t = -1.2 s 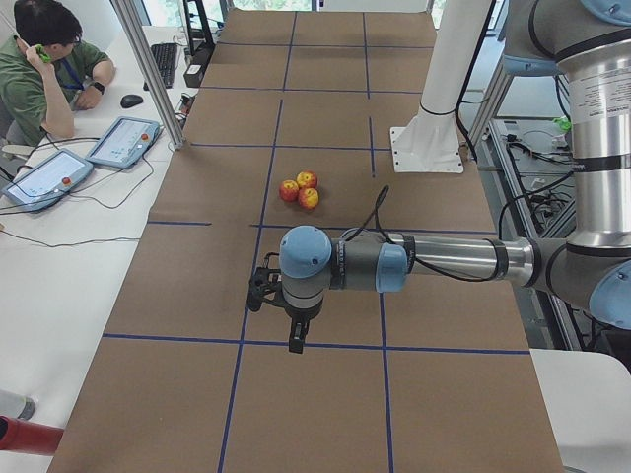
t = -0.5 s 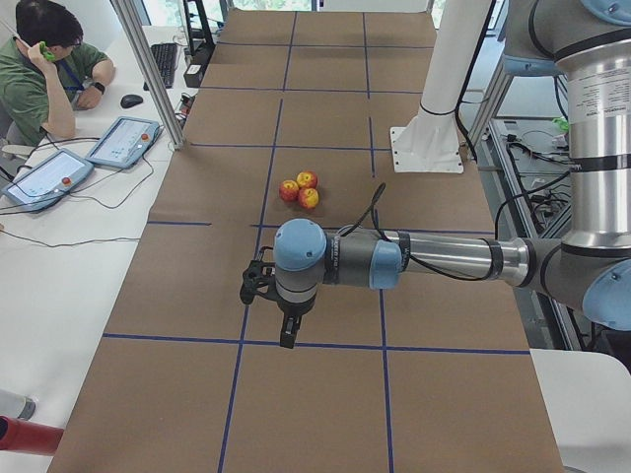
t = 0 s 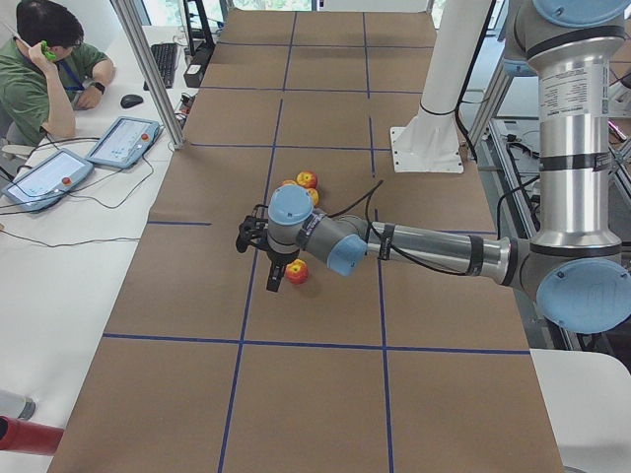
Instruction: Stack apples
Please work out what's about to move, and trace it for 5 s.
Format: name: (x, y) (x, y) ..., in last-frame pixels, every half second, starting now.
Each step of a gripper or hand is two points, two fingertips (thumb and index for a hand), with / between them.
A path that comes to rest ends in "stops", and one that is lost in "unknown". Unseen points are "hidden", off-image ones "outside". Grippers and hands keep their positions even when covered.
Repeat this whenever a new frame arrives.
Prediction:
red-yellow apple: (297, 272) (297, 272) (297, 272) (297, 272) (297, 272) (298, 273) (296, 260) (295, 236) (296, 213) (296, 189) (297, 178)
black robot gripper: (272, 291)/(277, 271) (278, 287)/(283, 268) (284, 284)/(288, 266) (290, 284)/(293, 266) (292, 288)/(296, 270) (294, 287)/(297, 270) (294, 272)/(297, 256) (294, 248)/(296, 233) (297, 224)/(296, 210) (299, 200)/(297, 188) (301, 188)/(297, 177)
human hand on the left: (43, 46)/(31, 43) (43, 46)/(31, 43) (43, 46)/(31, 43) (43, 46)/(31, 43) (44, 46)/(31, 43) (45, 46)/(31, 43) (46, 46)/(33, 43) (48, 46)/(37, 43) (50, 46)/(41, 42) (51, 46)/(46, 42) (53, 48)/(49, 43)

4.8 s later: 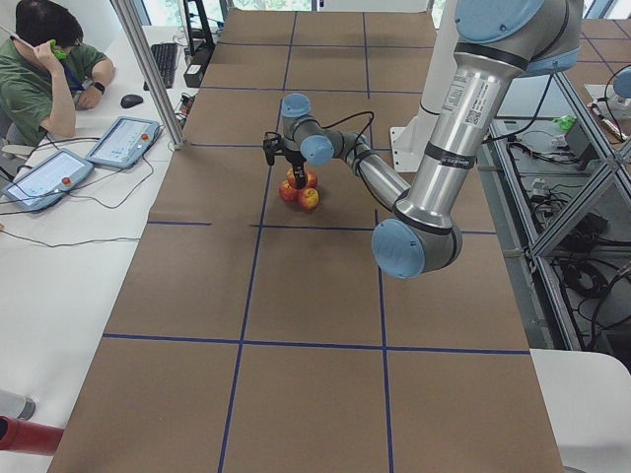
black robot gripper: (301, 188)/(297, 176) (301, 188)/(297, 177) (301, 188)/(297, 177) (302, 188)/(298, 177) (303, 189)/(298, 176) (291, 183)/(288, 170) (279, 176)/(277, 163) (278, 230)/(280, 214) (280, 304)/(287, 283) (283, 341)/(292, 317) (287, 350)/(295, 325)
human hand on the left: (52, 46)/(48, 41) (54, 49)/(51, 44) (56, 52)/(53, 47) (57, 55)/(55, 49) (58, 59)/(57, 53) (55, 62)/(56, 56) (52, 65)/(54, 58) (53, 68)/(54, 61) (54, 70)/(56, 63) (58, 72)/(59, 65) (62, 75)/(63, 67)

